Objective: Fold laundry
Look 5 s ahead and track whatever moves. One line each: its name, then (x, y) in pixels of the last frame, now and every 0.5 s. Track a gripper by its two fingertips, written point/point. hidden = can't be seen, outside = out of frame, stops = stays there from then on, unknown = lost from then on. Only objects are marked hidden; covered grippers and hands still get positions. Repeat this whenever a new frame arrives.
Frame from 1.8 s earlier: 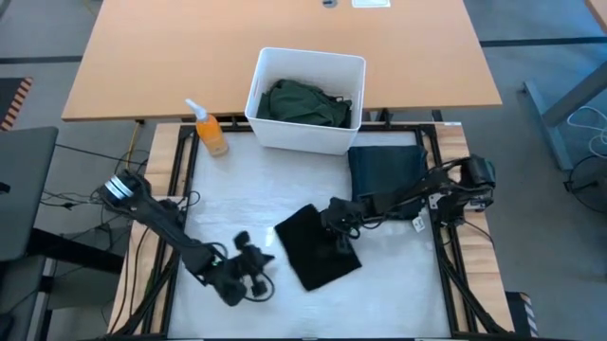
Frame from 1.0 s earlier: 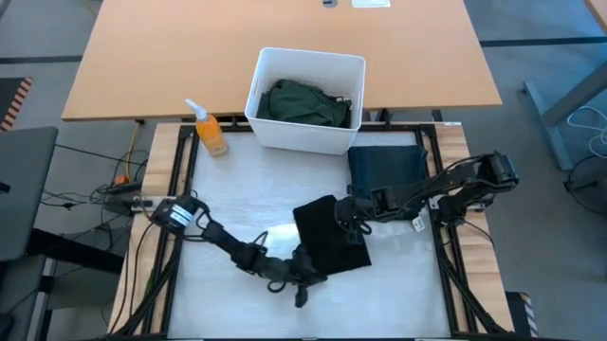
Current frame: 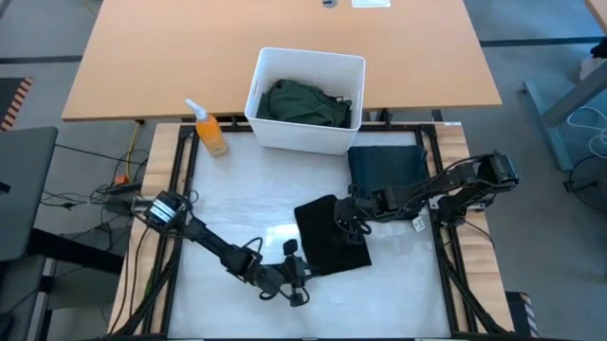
folded black garment: (332, 236) (332, 236) (334, 235) (330, 239) (328, 242) (326, 242) (326, 242) (331, 250) (337, 260) (340, 271) (338, 272)
robot's left gripper: (320, 269)/(321, 273) (319, 259)/(321, 272) (322, 265)/(324, 273) (309, 268)/(309, 268) (303, 272)/(303, 272) (302, 271)/(302, 271) (303, 270)/(303, 270) (305, 272)/(305, 272) (308, 273)/(308, 273) (310, 278)/(310, 278) (307, 279)/(307, 279)
robot's right gripper: (338, 219)/(338, 216) (337, 218)/(338, 215) (341, 219)/(341, 216) (346, 219)/(347, 216) (341, 223)/(341, 220) (348, 256)/(346, 244) (343, 288)/(339, 274) (343, 270)/(342, 259) (355, 279)/(355, 279) (358, 317)/(357, 315) (363, 324)/(361, 319)

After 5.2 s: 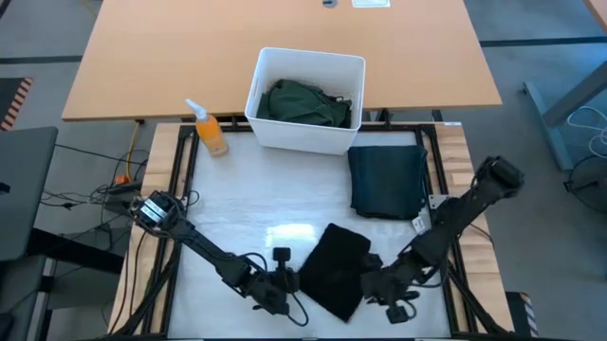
folded black garment: (337, 272) (331, 272) (329, 271) (327, 270) (326, 270) (315, 268) (313, 268) (313, 268) (303, 273) (304, 275) (333, 235)
robot's left gripper: (303, 277)/(303, 277) (291, 262)/(291, 266) (288, 244)/(289, 249) (331, 294)/(330, 299) (317, 300)/(316, 305) (302, 296)/(301, 300) (291, 278)/(291, 281) (286, 271)/(286, 274) (268, 270)/(268, 273) (274, 278)/(274, 281) (275, 277)/(275, 279)
robot's right gripper: (368, 308)/(366, 303) (349, 278)/(348, 273) (337, 269)/(336, 264) (347, 263)/(346, 258) (357, 296)/(355, 291) (352, 268)/(351, 264) (346, 252)/(351, 241) (338, 255)/(346, 249) (326, 272)/(334, 267) (323, 268)/(323, 267) (344, 232)/(344, 231)

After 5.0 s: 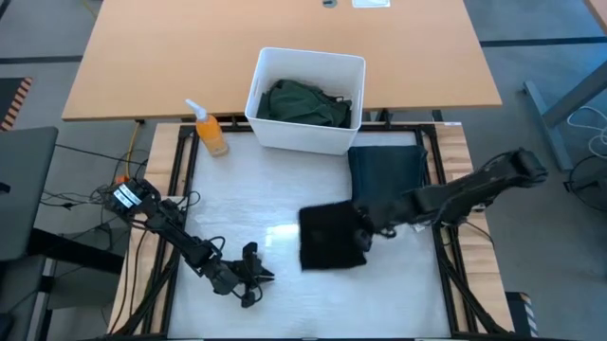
folded black garment: (333, 235) (366, 188) (378, 174) stops
robot's left gripper: (275, 277)/(275, 279) (277, 273)/(277, 275) (280, 269)/(280, 272) (281, 268)/(281, 271) (283, 265)/(283, 268) (284, 266)/(284, 269) (283, 268)/(283, 271) (285, 264)/(285, 267) (286, 257)/(287, 260) stops
robot's right gripper: (344, 232)/(344, 231) (370, 185)/(371, 184) (390, 167)/(391, 166) (408, 171)/(409, 170) (404, 181)/(412, 175) (422, 169)/(432, 159) (397, 178)/(398, 178) (390, 158)/(391, 157) (341, 105)/(344, 101) (310, 104)/(320, 97) (312, 128)/(321, 120)

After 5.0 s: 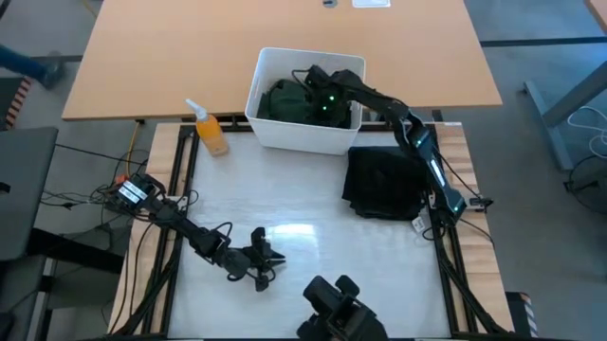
green T-shirt: (303, 106) (312, 101) (362, 109) (411, 232) (368, 268) (365, 268) (365, 264) (364, 262) (360, 260) (351, 260) (341, 260)
robot's left gripper: (286, 258)/(286, 260) (288, 255)/(288, 258) (291, 249)/(291, 252) (299, 262)/(299, 265) (296, 272)/(296, 275) (302, 270)/(302, 273) (314, 274)/(314, 279) (322, 247)/(327, 258) (318, 237)/(325, 244) (300, 253)/(307, 259) (265, 241)/(273, 247)
robot's right gripper: (312, 128)/(321, 120) (309, 79)/(309, 78) (418, 65)/(417, 63) (415, 171)/(414, 170) (359, 254)/(358, 253) (352, 258)/(351, 256) (336, 226)/(336, 225) (324, 215)/(324, 214) (322, 208)/(323, 207) (325, 213)/(325, 212) (326, 220)/(327, 218)

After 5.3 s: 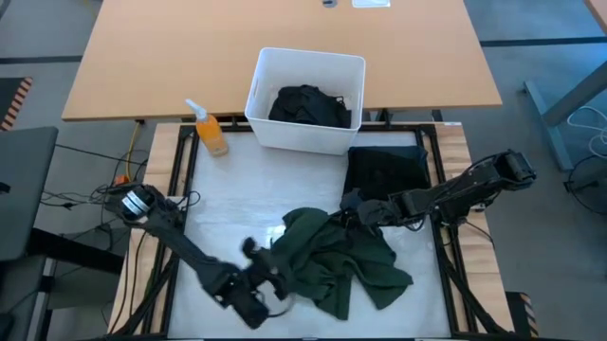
green T-shirt: (336, 260) (336, 260) (336, 260) (335, 260) (322, 261) (310, 263) (309, 263) (308, 260) (302, 213) (312, 184) (307, 192)
robot's left gripper: (287, 247)/(294, 257) (302, 237)/(308, 248) (297, 228)/(303, 238) (294, 230)/(295, 231) (260, 235)/(260, 235) (251, 249)/(251, 249) (250, 249)/(250, 249) (253, 245)/(253, 245) (225, 197)/(225, 197) (213, 179)/(213, 179) (217, 188)/(217, 188)
robot's right gripper: (325, 219)/(326, 217) (326, 219)/(326, 218) (324, 215)/(324, 214) (321, 222)/(322, 220) (340, 219)/(340, 211) (338, 219)/(339, 209) (327, 229)/(327, 219) (329, 217)/(329, 216) (385, 158)/(385, 157) (421, 129)/(421, 129) (427, 151)/(427, 151)

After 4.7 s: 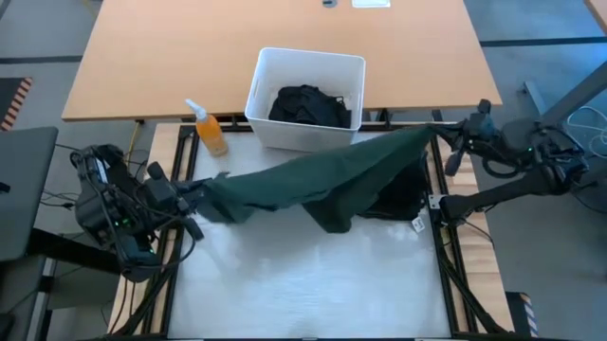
green T-shirt: (321, 180) (298, 201) (305, 210) (304, 278) (309, 266) (291, 254) (286, 252) (285, 252) (285, 252) (285, 252) (287, 263)
robot's left gripper: (214, 181)/(214, 181) (218, 191)/(218, 191) (224, 231)/(224, 231) (191, 300)/(191, 300) (227, 216)/(227, 216) (221, 205)/(221, 205) (209, 207)/(209, 207) (210, 200)/(210, 200) (209, 203)/(209, 203) (210, 204)/(210, 204) (212, 210)/(212, 210)
robot's right gripper: (428, 125)/(428, 125) (417, 161)/(417, 161) (418, 175)/(418, 175) (451, 206)/(451, 206) (375, 171)/(375, 171) (369, 218)/(369, 218) (371, 233)/(371, 233) (361, 236)/(361, 234) (368, 259)/(367, 251) (352, 288)/(352, 287) (359, 332)/(359, 331)

